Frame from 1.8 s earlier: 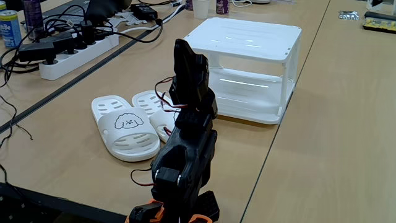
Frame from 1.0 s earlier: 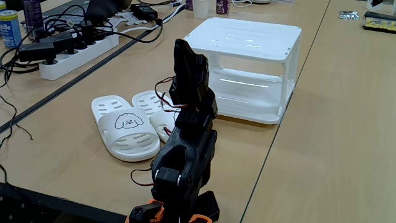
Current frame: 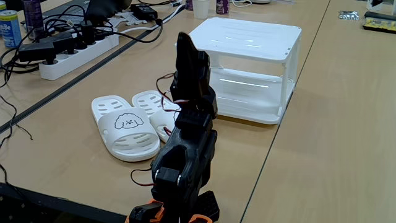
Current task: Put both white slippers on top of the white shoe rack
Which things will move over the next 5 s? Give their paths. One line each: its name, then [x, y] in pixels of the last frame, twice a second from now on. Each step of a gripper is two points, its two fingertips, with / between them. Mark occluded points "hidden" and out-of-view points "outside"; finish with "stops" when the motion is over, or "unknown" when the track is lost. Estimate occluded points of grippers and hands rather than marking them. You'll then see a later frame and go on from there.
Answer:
gripper: [184, 31]/[184, 30] outside outside outside [217, 42]/[217, 43] [175, 105]/[174, 105] [147, 123]/[148, 127] [134, 116]/[136, 126] [131, 115]/[133, 128] [134, 122]/[137, 135] [138, 123]/[140, 140]

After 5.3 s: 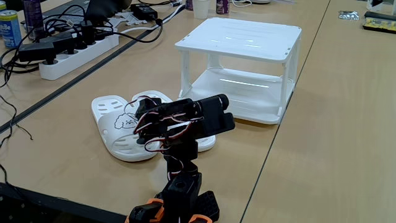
white slipper with dog drawing: [125, 128] [125, 128] [125, 128] [125, 128] [124, 125] [124, 123] [122, 116] [118, 89] [113, 63] [124, 39] [158, 20]
gripper: [136, 118]/[137, 134] [131, 118]/[131, 135] [125, 121]/[126, 137] [130, 117]/[130, 133] [129, 116]/[130, 132] [127, 116]/[128, 131] [126, 110]/[126, 112] [120, 77]/[120, 79] [115, 54]/[115, 56] [129, 20]/[129, 22] outside

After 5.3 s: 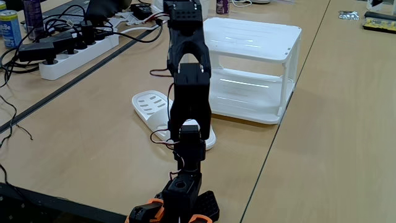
white slipper with dog drawing: [179, 8] [192, 10] [206, 12] [214, 14] [215, 16] [215, 19] [215, 23] [214, 26] stops
gripper: outside outside outside/[205, 1] outside/[216, 1] outside/[215, 6] [216, 5]/[213, 16] [214, 18]/[211, 29] [199, 18]/[195, 32] [199, 17]/[196, 31] [199, 13]/[196, 28] [200, 12]/[196, 27]

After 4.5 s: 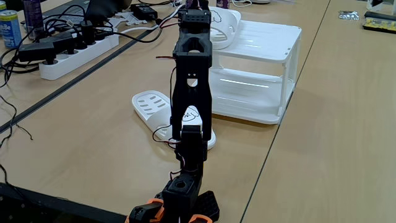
white slipper with dog drawing: [173, 121] [173, 121] [173, 121] [173, 121] [173, 121] [173, 121] [172, 121] [169, 120] [156, 116] [146, 112] [139, 111]
gripper: [199, 13]/[196, 28] [200, 12]/[196, 27] [201, 8]/[197, 23] [241, 38]/[236, 53] [252, 86]/[245, 99] [242, 114]/[241, 114] [221, 132]/[221, 132] [217, 133]/[217, 134] [183, 129]/[183, 130] [163, 120]/[163, 121] [155, 123]/[155, 124]

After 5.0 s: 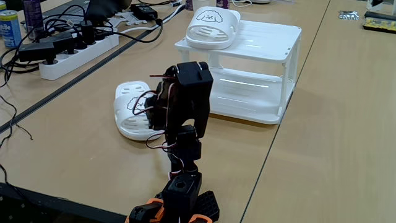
gripper: [155, 123]/[155, 124] [151, 114]/[151, 118] [141, 101]/[141, 113] [139, 101]/[139, 116] [135, 94]/[135, 109] [142, 103]/[141, 119] [141, 102]/[140, 118] [147, 101]/[146, 113] [137, 102]/[136, 115] [137, 102]/[136, 114] [141, 102]/[140, 112]

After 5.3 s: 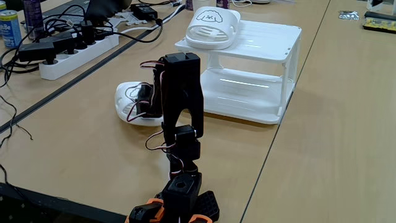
white slipper with dog drawing: [141, 104] [129, 83] [119, 54] [131, 22] [175, 2] [228, 1] [265, 8] [275, 20] [274, 26] [273, 29] [272, 33]
gripper: [141, 98]/[141, 100] [122, 74]/[122, 76] [121, 45]/[121, 46] [125, 8]/[125, 9] outside outside outside [266, 8]/[265, 9] [252, 13]/[251, 14] [251, 12]/[249, 19] [260, 13]/[256, 25]

